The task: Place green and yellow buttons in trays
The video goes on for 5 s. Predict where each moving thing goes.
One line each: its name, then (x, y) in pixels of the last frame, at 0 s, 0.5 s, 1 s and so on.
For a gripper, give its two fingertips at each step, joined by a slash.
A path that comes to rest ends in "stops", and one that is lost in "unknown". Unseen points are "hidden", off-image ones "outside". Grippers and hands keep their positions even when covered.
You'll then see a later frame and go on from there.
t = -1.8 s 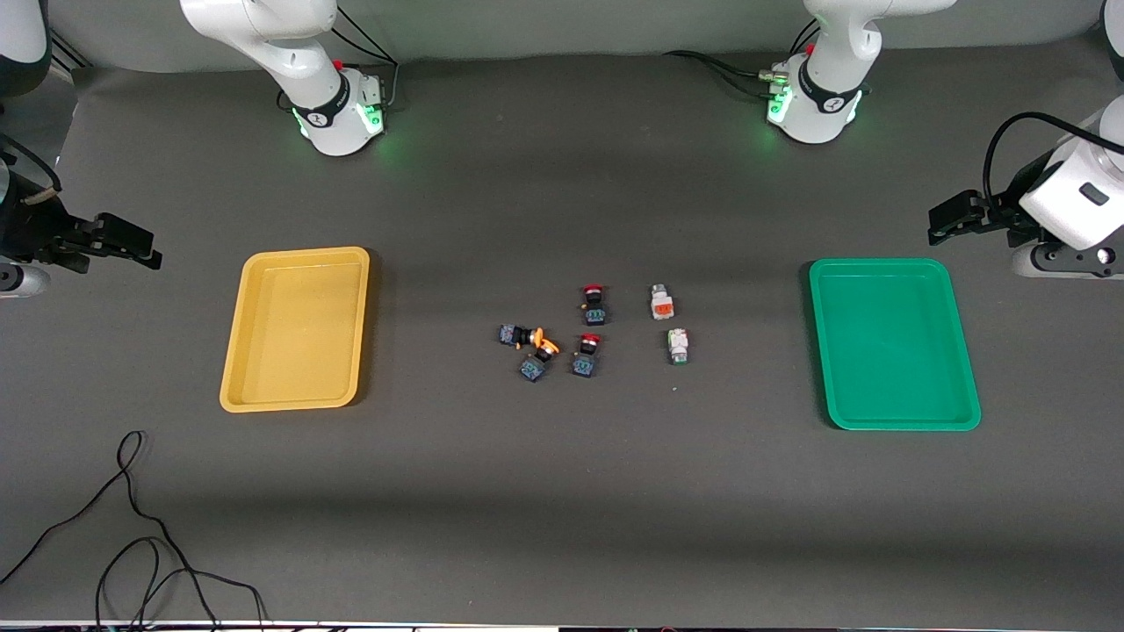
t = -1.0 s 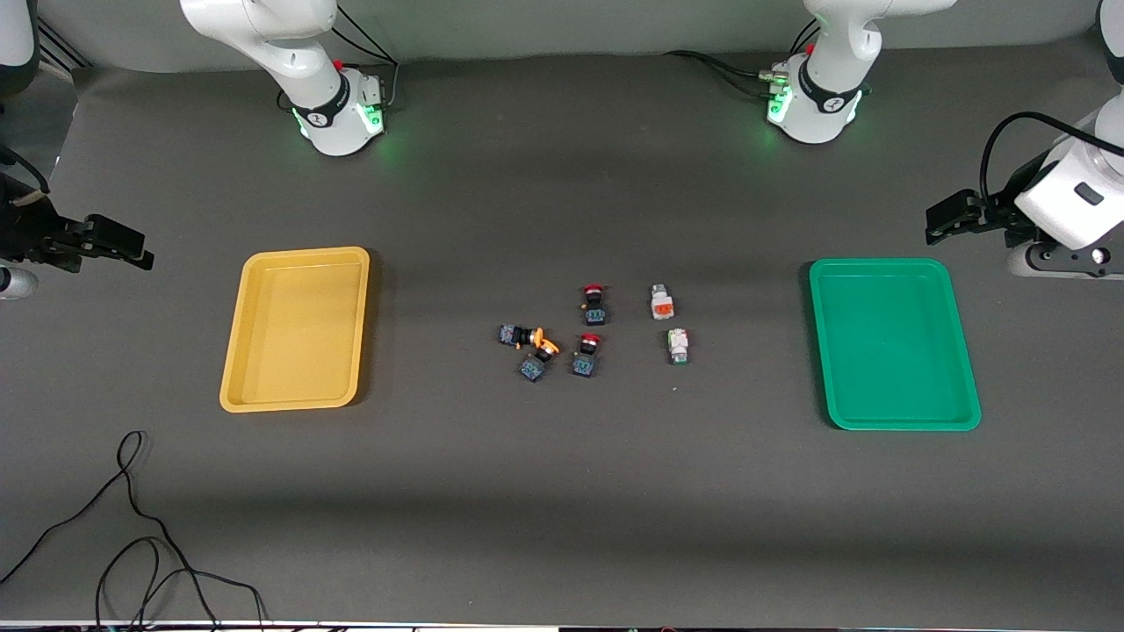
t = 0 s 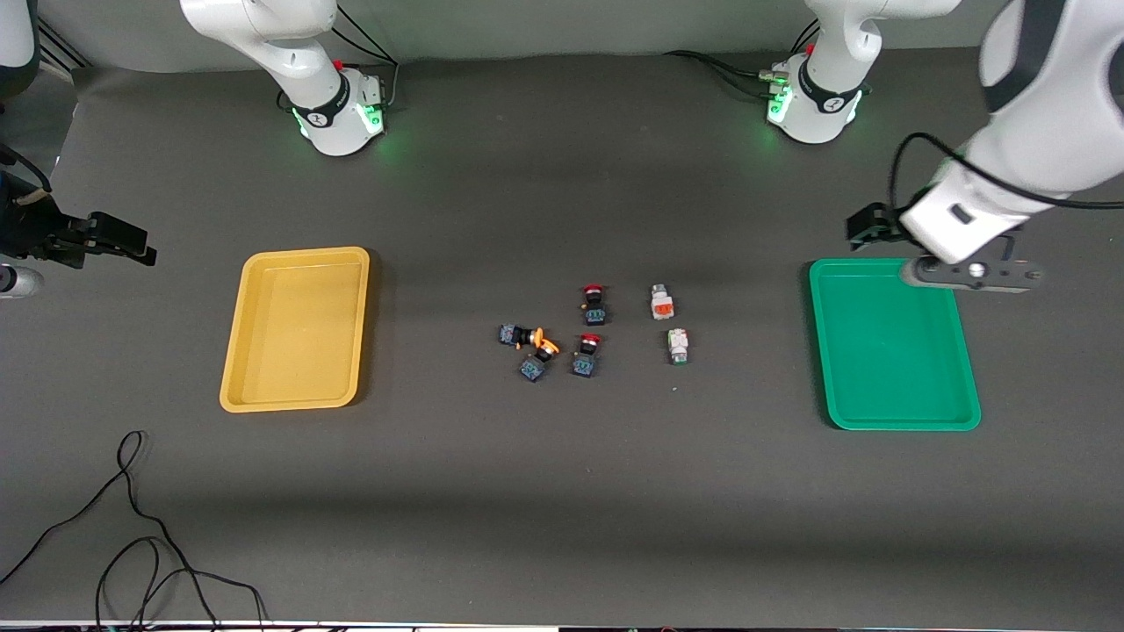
white button with orange block: (662, 302) (662, 302) (662, 302) (662, 302) hidden hidden hidden hidden (724, 278) (876, 287) (885, 316)
robot's left gripper: (859, 244)/(928, 248) (751, 237)/(817, 235) (675, 240)/(737, 233) (646, 275)/(699, 271) (636, 298)/(682, 297) (639, 306)/(683, 305) (648, 310)/(679, 309) (662, 318)/(682, 316) (715, 303)/(739, 299) (868, 308)/(893, 305) (894, 338)/(917, 337)
robot's right gripper: (87, 262)/(153, 260) (87, 262)/(153, 260) (88, 255)/(153, 254) (86, 256)/(151, 254) (80, 255)/(145, 255) (83, 255)/(147, 255) (137, 270)/(196, 273) (264, 333)/(320, 346) (385, 381)/(435, 397) (474, 385)/(518, 400) (506, 367)/(549, 381)

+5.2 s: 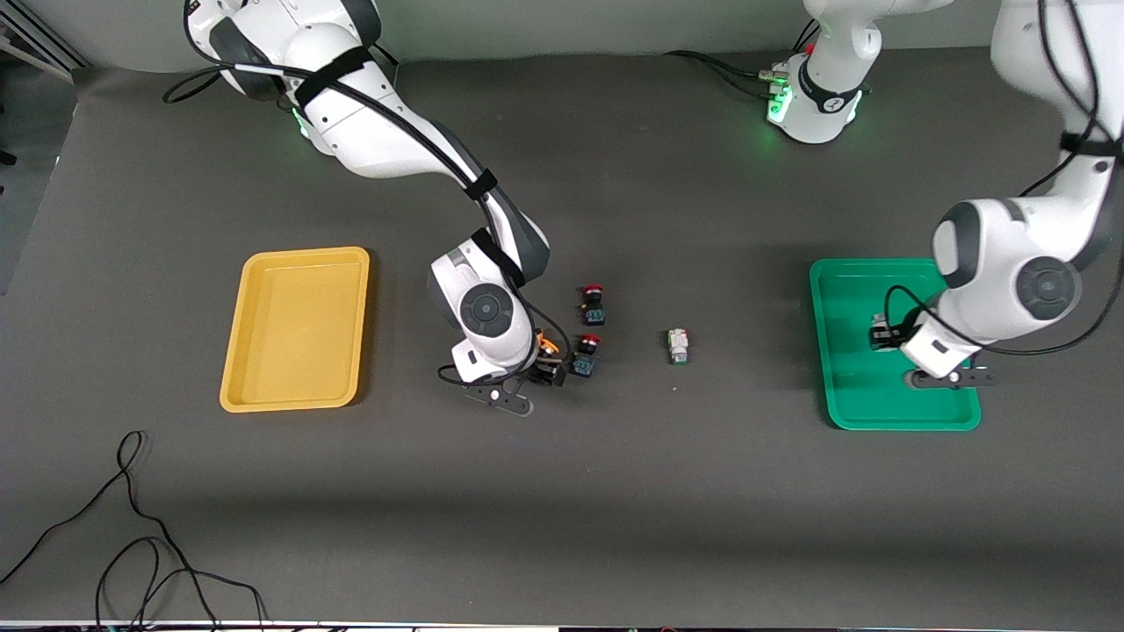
white button with green cap: (678, 346) (678, 346) (678, 346) (678, 346) (678, 346) (678, 346) hidden hidden (736, 339) (848, 339) (945, 339)
black button with yellow cap: (537, 360) (537, 360) (534, 358) (443, 358) (345, 358) (312, 354) (324, 347) stops
robot's left gripper: (877, 344)/(898, 343) (860, 350)/(881, 349) (870, 348)/(921, 347) (897, 344)/(955, 341) (748, 337)/(804, 328) (659, 342)/(708, 335) (654, 348)/(696, 341) (667, 347)/(683, 344) (743, 332)/(762, 326) (914, 316)/(934, 313) (927, 333)/(945, 332)
robot's right gripper: (507, 366)/(549, 381) (518, 372)/(550, 382) (518, 378)/(537, 384) (408, 368)/(431, 371) (303, 371)/(327, 370) (306, 376)/(327, 374) (330, 358)/(349, 355) (319, 358)/(338, 357) (303, 359)/(346, 356) (342, 355)/(388, 357) (438, 342)/(471, 368)

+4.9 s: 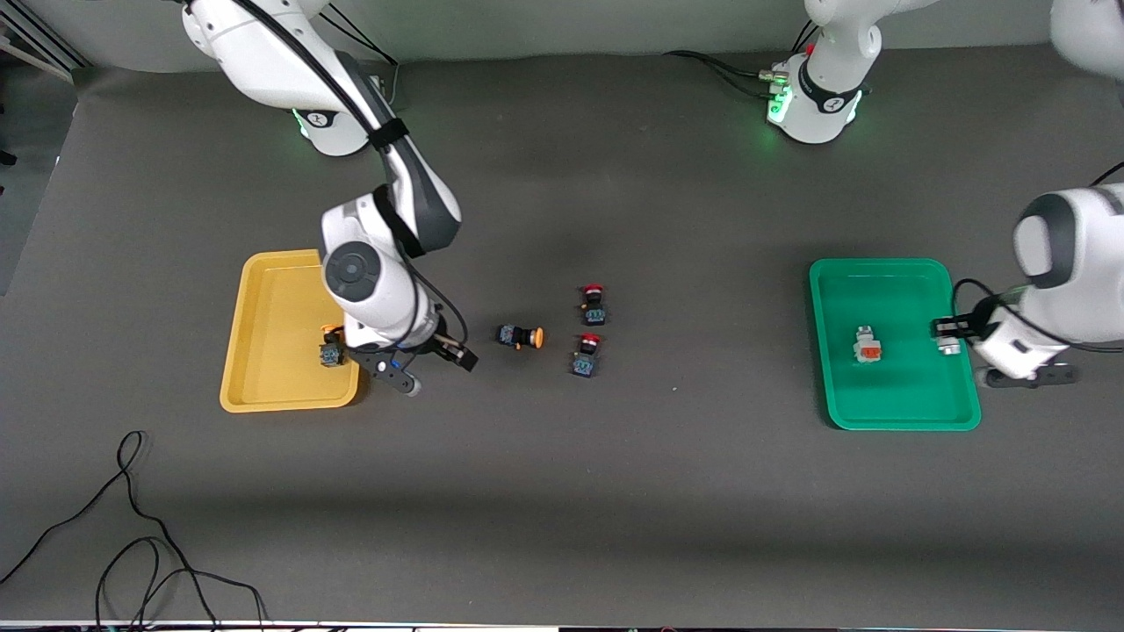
white button with green cap: (947, 339) (934, 338) (922, 338) (910, 337) stops
robot's left gripper: (934, 332)/(952, 330) (902, 333)/(920, 332) (903, 337)/(952, 337) (980, 323)/(1042, 321) (998, 275)/(1069, 275) (944, 250)/(1018, 255) (930, 246)/(1004, 252) (932, 246)/(1005, 251) (934, 243)/(1007, 248) (946, 232)/(1021, 237) (943, 230)/(1018, 235)
robot's right gripper: (429, 341)/(466, 364) (472, 347)/(492, 383) (507, 327)/(523, 362) (510, 330)/(526, 362) (511, 324)/(527, 357) (512, 325)/(527, 357) (515, 329)/(528, 356) (513, 323)/(528, 355) (515, 327)/(525, 363) (521, 332)/(528, 367) (522, 333)/(529, 368)

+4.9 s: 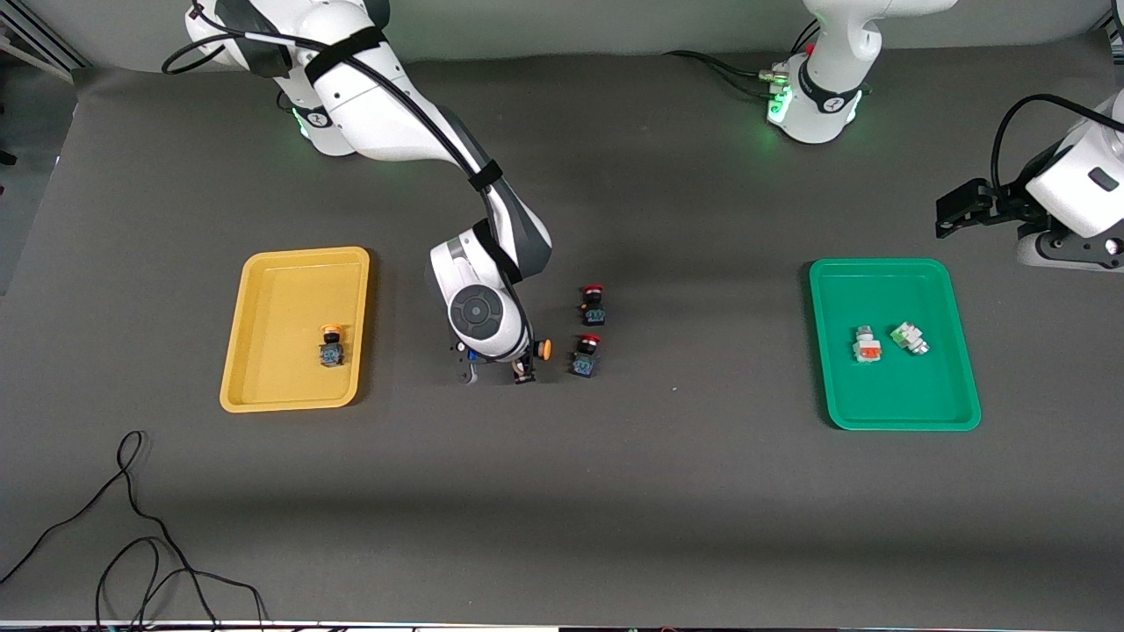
black button with yellow cap: (529, 348) (529, 348) (530, 346) (530, 344) (473, 319) (405, 295) (310, 305) (263, 322) (259, 329) (265, 332) (283, 344)
robot's right gripper: (521, 334)/(528, 369) (523, 330)/(530, 365) (522, 328)/(529, 362) (525, 336)/(530, 358) (479, 316)/(492, 337) (394, 293)/(418, 306) (288, 299)/(317, 302) (239, 327)/(266, 326) (251, 329)/(275, 327) (250, 340)/(274, 334) (252, 342)/(293, 333)

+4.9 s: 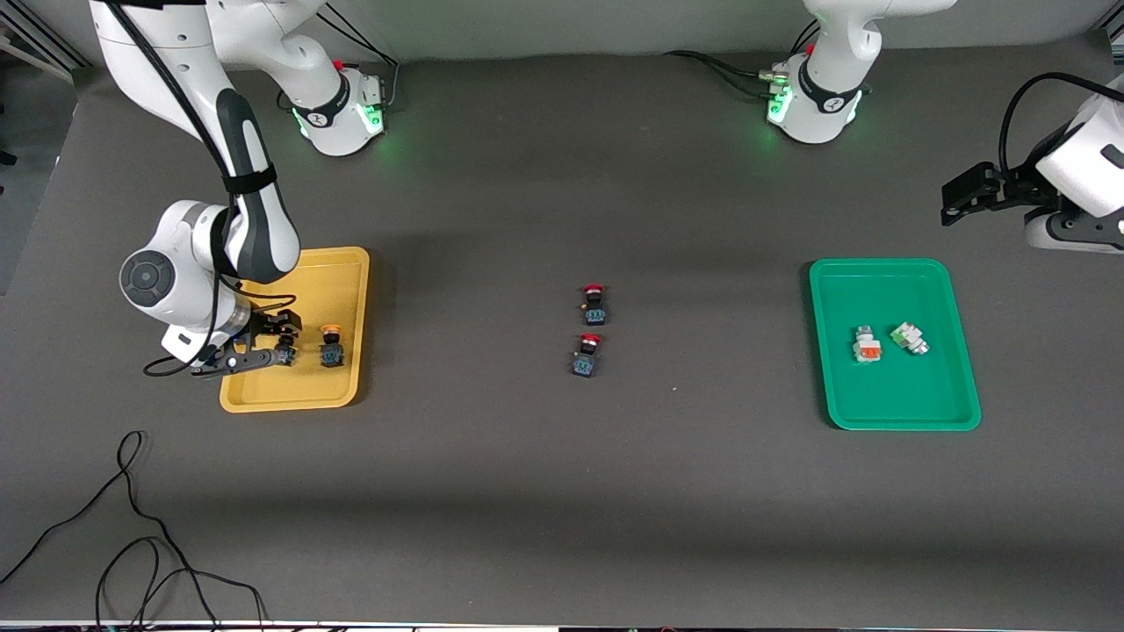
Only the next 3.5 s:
robot's right gripper: (254, 342)/(292, 334) (245, 338)/(291, 329) (188, 315)/(243, 314) (69, 263)/(130, 269) (71, 265)/(131, 271) (55, 260)/(113, 266) (49, 254)/(109, 256) (62, 244)/(123, 243)

